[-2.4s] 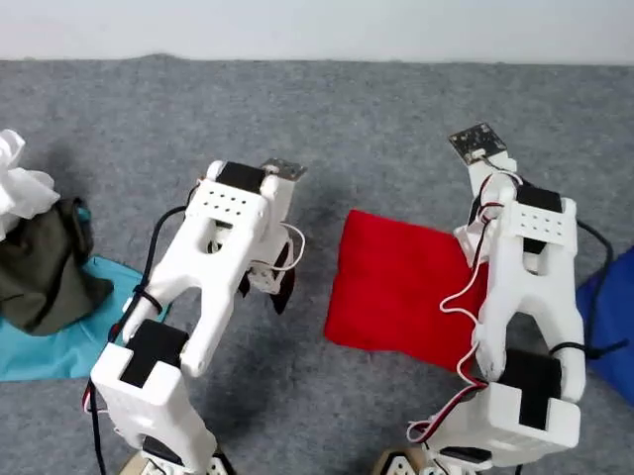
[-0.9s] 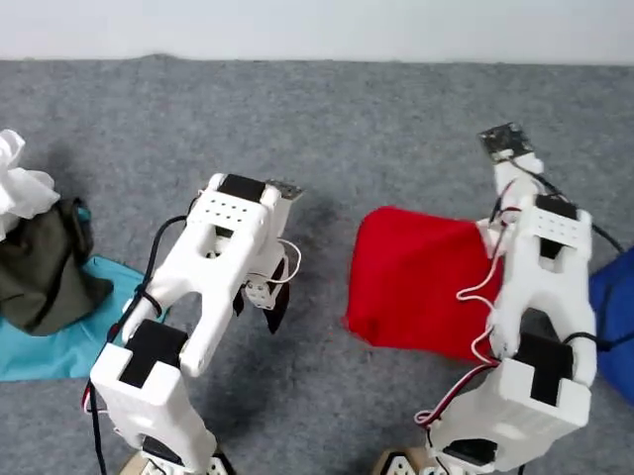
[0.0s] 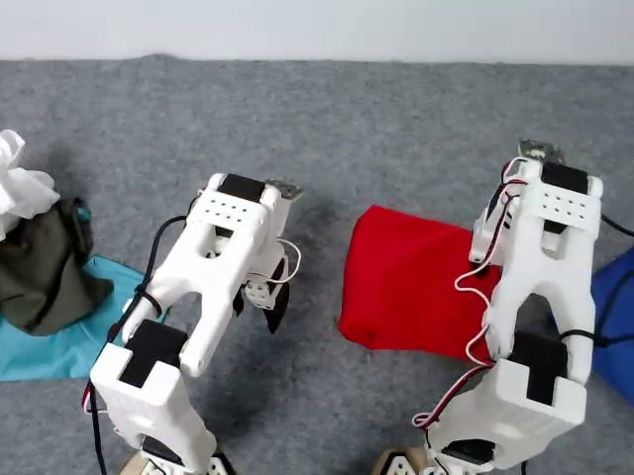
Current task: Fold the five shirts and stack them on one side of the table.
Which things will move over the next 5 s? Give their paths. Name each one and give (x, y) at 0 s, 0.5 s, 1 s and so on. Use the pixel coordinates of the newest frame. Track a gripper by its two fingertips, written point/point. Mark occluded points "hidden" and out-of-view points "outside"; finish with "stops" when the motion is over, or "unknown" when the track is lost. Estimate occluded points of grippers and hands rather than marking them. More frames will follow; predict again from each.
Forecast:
folded red shirt: (428, 285) (428, 285) (431, 285) (429, 281) (469, 253) (555, 261) (617, 283) (628, 313) (632, 325) (632, 331) (632, 332)
left gripper: (238, 317)/(272, 333) (238, 317)/(272, 333) (238, 317)/(272, 333) (238, 317)/(272, 333) (238, 317)/(272, 333) (238, 317)/(272, 334) (238, 317)/(272, 334) (238, 318)/(272, 334) (238, 318)/(272, 334) (209, 265)/(248, 275) (64, 262)/(113, 259)
right gripper: (490, 275)/(530, 277) (466, 303)/(515, 307) (467, 298)/(510, 305) (468, 288)/(498, 294) (518, 239)/(535, 244) outside outside outside outside outside (510, 203)/(565, 203)

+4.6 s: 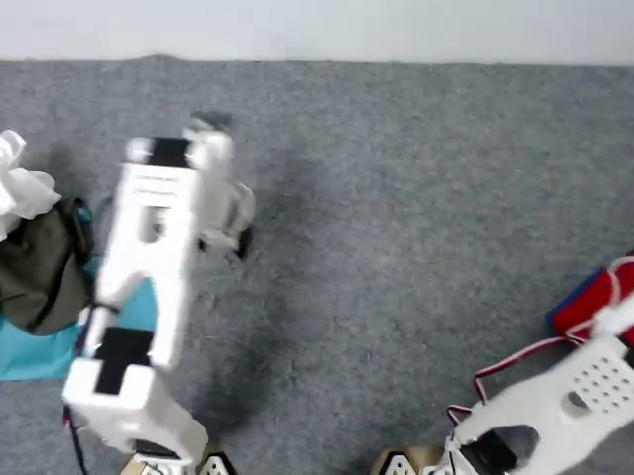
white printed shirt: (12, 188) (12, 188) (14, 189) (21, 191) (31, 193) (50, 198) (52, 198) (53, 198) (70, 196) (137, 202) (250, 260)
left gripper: (202, 251)/(242, 260) (30, 265)/(81, 259) outside (36, 203)/(50, 200) (121, 161)/(134, 162) (184, 198)/(211, 197) (50, 198)/(100, 177) (14, 212)/(42, 189) (64, 184)/(73, 180) (147, 185)/(157, 183) (266, 258)/(275, 262)
right gripper: outside (510, 203)/(565, 203) (451, 248)/(508, 239) (475, 266)/(530, 263) (467, 294)/(517, 294) stops

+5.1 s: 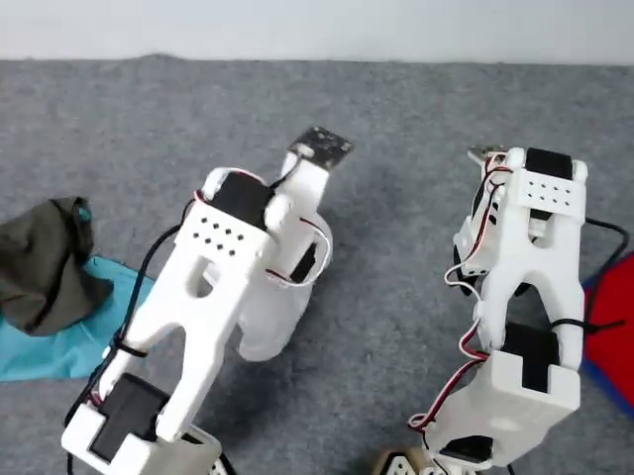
white printed shirt: (272, 272) (286, 283) (287, 282) (288, 282) (290, 283) (293, 287) (310, 273) (334, 261) (369, 275) stops
left gripper: (289, 272)/(298, 278) (165, 239)/(216, 233) (53, 275)/(112, 257) (23, 310)/(83, 293) (21, 311)/(80, 294) (21, 314)/(81, 296) (28, 318)/(89, 300) (37, 321)/(99, 301) (48, 317)/(109, 295) (52, 315)/(111, 293) (54, 314)/(113, 292)
right gripper: (467, 294)/(517, 294) (412, 292)/(462, 281) (322, 312)/(363, 282) (288, 337)/(320, 299) (298, 347)/(325, 312) (305, 331)/(319, 314) (347, 275)/(359, 266) (398, 230)/(414, 223) (439, 241)/(474, 228) (383, 250)/(425, 228) (351, 266)/(386, 240)

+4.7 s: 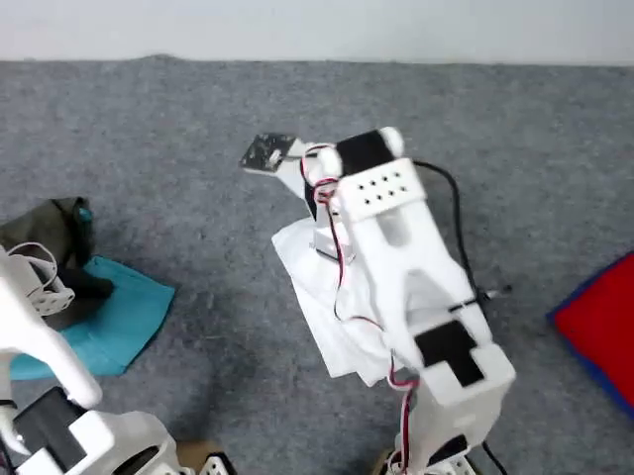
white printed shirt: (369, 276) (369, 276) (367, 278) (370, 277) (379, 276) (387, 276) (395, 275) (396, 275) (396, 275) (397, 275) (409, 282)
left gripper: (54, 314)/(113, 292) (54, 314)/(113, 292) (70, 305)/(124, 287) (111, 292)/(171, 278) (113, 295)/(173, 282) (115, 298)/(175, 286) (117, 300)/(177, 289) (121, 313)/(181, 301) (124, 322)/(184, 309) (124, 322)/(184, 309) (130, 318)/(191, 307)
right gripper: (342, 263)/(381, 237) (357, 267)/(388, 242) (354, 272)/(370, 258) (351, 259)/(363, 251) (411, 250)/(426, 242) (472, 240)/(489, 233) (499, 226)/(525, 216) (411, 242)/(451, 219) (377, 267)/(403, 246) (391, 275)/(406, 263) (446, 313)/(457, 305)

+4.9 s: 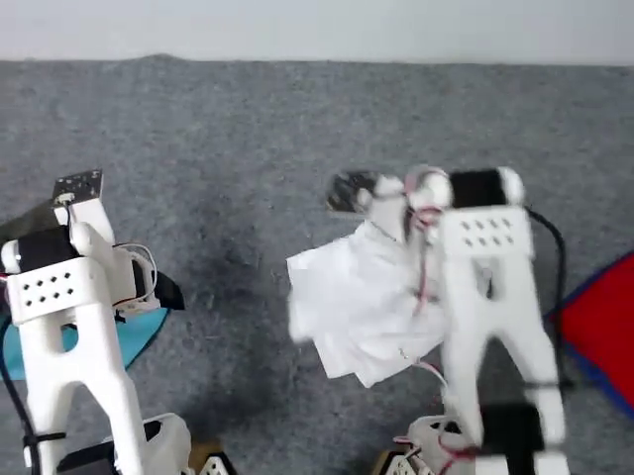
white printed shirt: (406, 279) (419, 292) (421, 302) (421, 304) (381, 288) (332, 267) (318, 262) stops
left gripper: (124, 322)/(184, 309) (157, 303)/(216, 298) (231, 274)/(286, 283) (283, 275)/(324, 292) (259, 244)/(286, 254) (218, 202)/(231, 202) (199, 185)/(229, 182) (91, 187)/(132, 172) (59, 228)/(107, 209) (69, 249)/(118, 231) (67, 251)/(115, 231)
right gripper: (436, 302)/(447, 294) (485, 357)/(497, 349) (503, 382)/(525, 369) (505, 386)/(534, 369) (505, 388)/(536, 370) (505, 390)/(537, 372) (489, 396)/(523, 377) (414, 395)/(449, 367) (332, 374)/(359, 336) (319, 371)/(342, 336) (321, 360)/(339, 334)

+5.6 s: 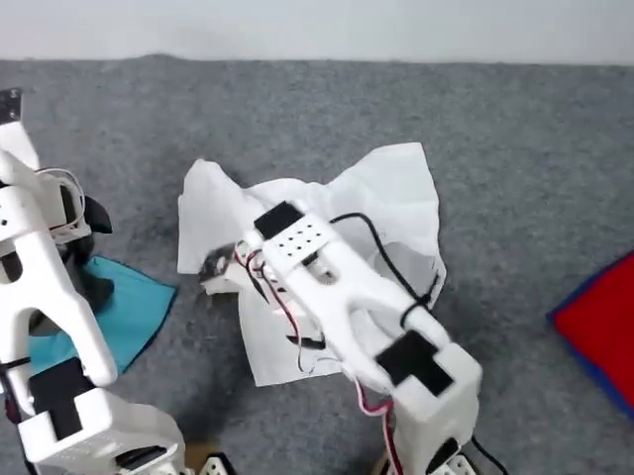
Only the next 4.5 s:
white printed shirt: (315, 262) (315, 263) (315, 263) (318, 270) (322, 281) (323, 284) (323, 284) (333, 277) (351, 266) (365, 257)
left gripper: (64, 252)/(112, 233) (60, 255)/(107, 234) (55, 257)/(101, 235) (62, 268)/(108, 249) stops
right gripper: (324, 346)/(335, 332) (312, 337)/(324, 323) (300, 328)/(314, 313) (325, 331)/(334, 320) (346, 345)/(363, 322) (387, 274)/(423, 254) (406, 235)/(445, 220) (423, 217)/(452, 206) (452, 191)/(472, 184) (475, 170)/(487, 166)

